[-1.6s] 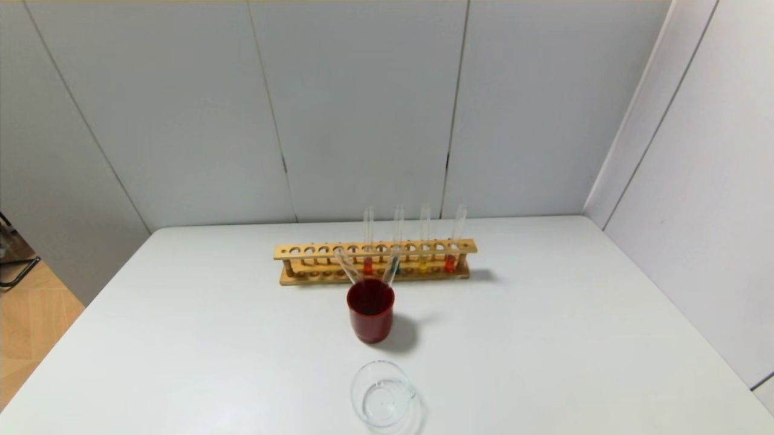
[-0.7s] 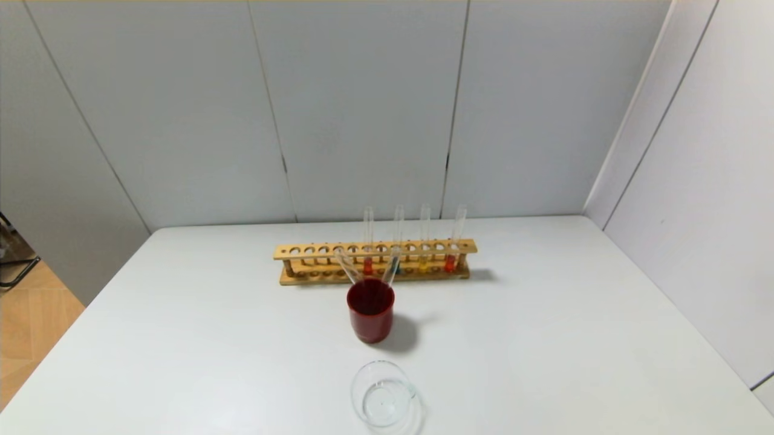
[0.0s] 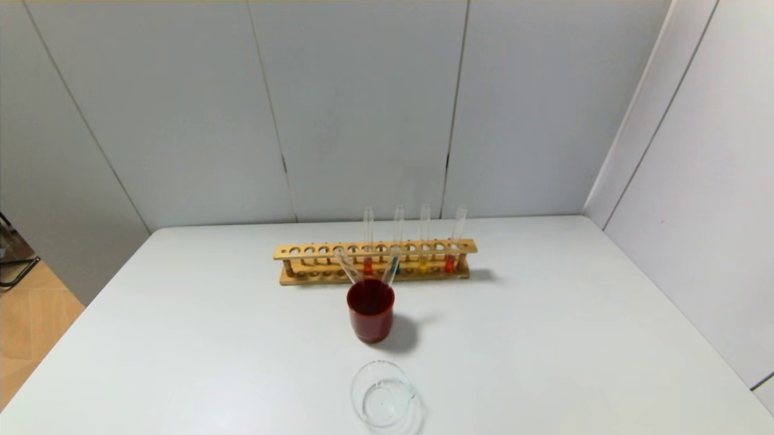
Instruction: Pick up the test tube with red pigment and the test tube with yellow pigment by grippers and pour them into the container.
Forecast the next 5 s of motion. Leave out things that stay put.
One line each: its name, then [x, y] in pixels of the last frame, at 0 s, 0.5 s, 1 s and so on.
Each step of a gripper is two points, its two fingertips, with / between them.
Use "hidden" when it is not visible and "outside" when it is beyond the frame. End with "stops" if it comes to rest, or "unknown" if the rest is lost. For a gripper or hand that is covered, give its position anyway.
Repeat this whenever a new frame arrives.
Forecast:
robot's right gripper: outside [679, 113]/[737, 115] [563, 162]/[608, 158] [526, 206]/[565, 197] [498, 244]/[533, 230] [479, 248]/[512, 230] [460, 239]/[492, 221] [452, 230]/[483, 214] [443, 233]/[473, 216] [436, 232]/[466, 215] [440, 231]/[458, 220]

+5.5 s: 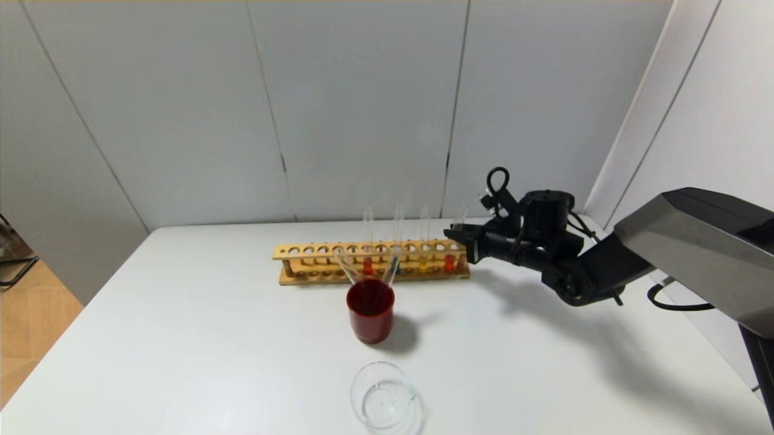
test tube with red pigment: [456, 237] [457, 226] [462, 190] [483, 158] [535, 189] [561, 250] [576, 318] [533, 351] [499, 360] [481, 358] [466, 354]
robot's right gripper: [445, 227]/[451, 224] [445, 220]/[450, 217] [454, 170]/[460, 167] [476, 134]/[482, 131] [521, 152]/[527, 149] [564, 250]/[571, 242] [560, 312]/[565, 300] [511, 342]/[515, 328] [479, 357]/[482, 342] [462, 352]/[465, 338] [445, 353]/[446, 339]

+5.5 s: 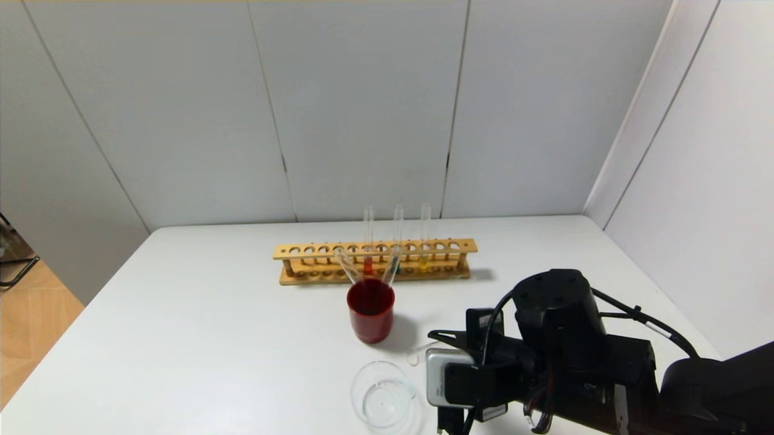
test tube with red pigment: [450, 350] [445, 343] [440, 336] [436, 330] [438, 328] [437, 330] [436, 331] [434, 323] [435, 318] [430, 310] [420, 307]
robot's right gripper: [432, 346]/[433, 333] [429, 351]/[428, 339] [425, 334]/[423, 323] [422, 334]/[420, 323] [426, 333]/[423, 323] [425, 335]/[422, 325] [426, 335]/[421, 326] [424, 326]/[420, 317] [425, 324]/[419, 316] [421, 315]/[415, 307] [419, 315]/[412, 308]

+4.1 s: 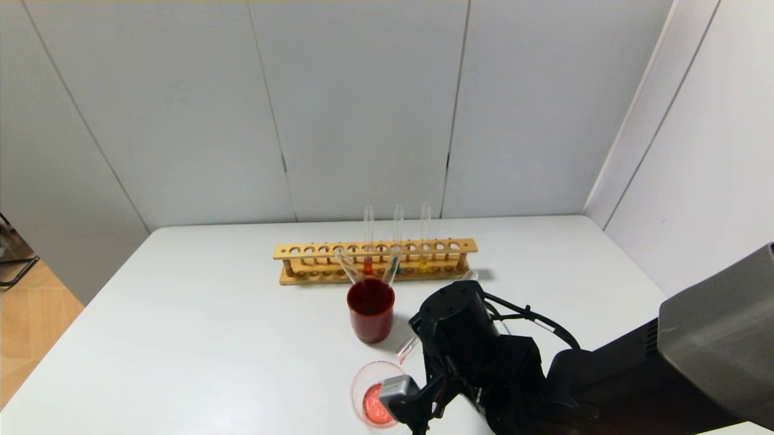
test tube with red pigment: [435, 318] [429, 308] [416, 307] [404, 308] [407, 274] [410, 245] [394, 256] [382, 251] [375, 263] [368, 281] [364, 290]
robot's right gripper: [427, 322]/[421, 314] [419, 314]/[413, 306] [418, 315]/[412, 307] [395, 307]/[393, 296] [376, 233]/[387, 224] [404, 232]/[416, 230] [384, 241]/[395, 239] [370, 228]/[380, 227] [365, 245]/[375, 242] [356, 267]/[365, 263] [350, 277]/[360, 272]

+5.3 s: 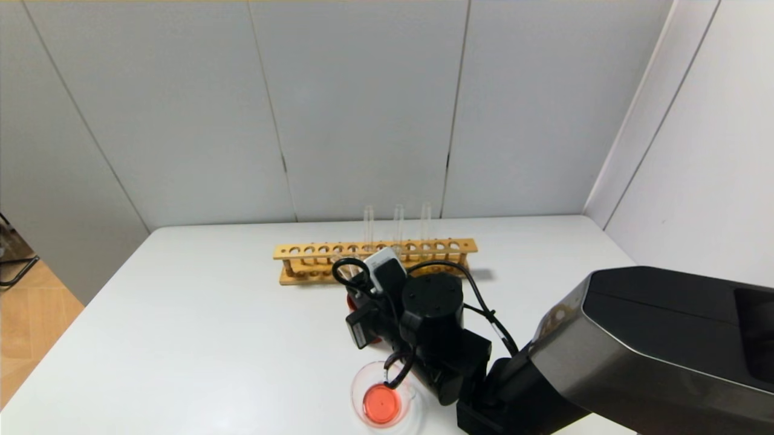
robot's right gripper: [351, 283]/[360, 277] [341, 291]/[373, 273] [330, 274]/[386, 246] [380, 233]/[440, 204] [460, 259]/[520, 238] [467, 275]/[525, 260] [443, 249]/[495, 240] [426, 236]/[473, 226] [412, 231]/[457, 221] [407, 232]/[448, 223] [418, 229]/[431, 225]

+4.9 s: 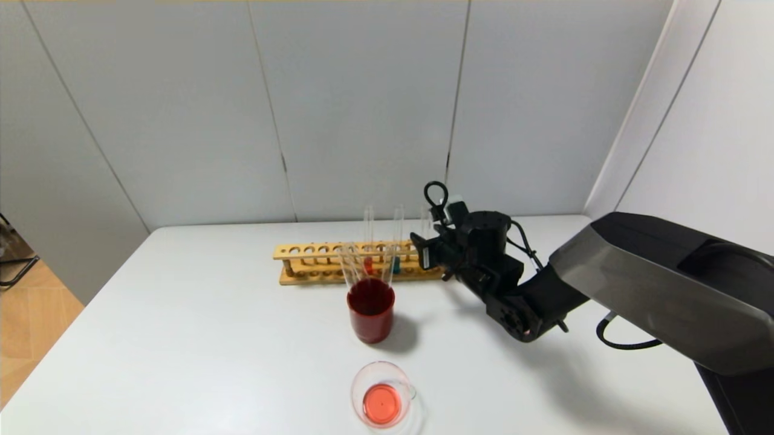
test tube with yellow pigment: [424, 239] [424, 237] [438, 189] [453, 138] [492, 186] [497, 279] [478, 339] [459, 353] [448, 348] [444, 340] [442, 336]
robot's right gripper: [415, 230]/[437, 224] [420, 225]/[427, 223] [425, 187]/[432, 185] [447, 118]/[457, 116] [491, 163]/[501, 159] [488, 283]/[496, 275] [468, 337]/[474, 326] [446, 360]/[450, 348] [444, 348]/[445, 336] [437, 341]/[436, 330] [437, 341]/[435, 331]

